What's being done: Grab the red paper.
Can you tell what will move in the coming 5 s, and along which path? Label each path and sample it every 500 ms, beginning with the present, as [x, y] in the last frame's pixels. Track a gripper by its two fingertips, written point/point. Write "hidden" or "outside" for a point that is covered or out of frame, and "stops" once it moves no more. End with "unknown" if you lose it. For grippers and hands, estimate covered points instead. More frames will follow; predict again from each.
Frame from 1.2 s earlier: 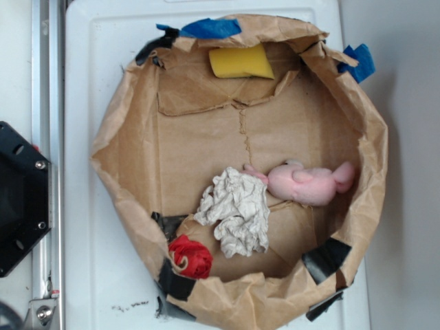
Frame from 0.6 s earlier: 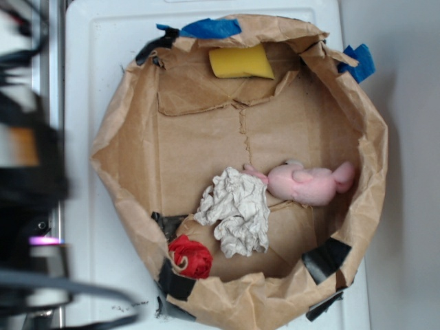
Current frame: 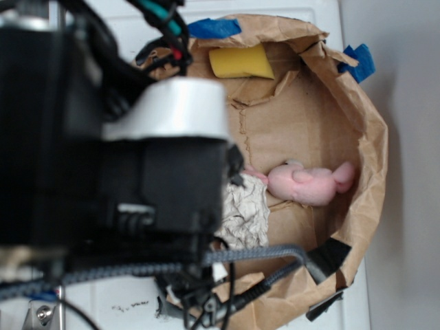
red crumpled paper: hidden hidden [190, 257] [190, 257] [190, 257] [190, 257] [192, 261] [193, 265] [192, 263] [192, 238] [201, 179]
white crumpled paper: [234, 211] [234, 211] [234, 211] [234, 211] [234, 211] [234, 211] hidden hidden [233, 211] [240, 199] [237, 178]
pink plush bunny: [306, 184] [306, 184] [306, 184] [306, 184] [306, 184] [306, 184] [306, 184] [306, 184] [306, 184] [308, 177] [310, 172]
robot's right gripper: [154, 163]/[199, 250] [154, 163]/[200, 250] [177, 159]/[221, 235] [197, 148]/[244, 208] [167, 174]/[208, 227] [172, 203]/[215, 255] [183, 225]/[224, 276] [170, 241]/[207, 295] [173, 244]/[196, 279] [191, 229]/[204, 250] [228, 156]/[238, 175]

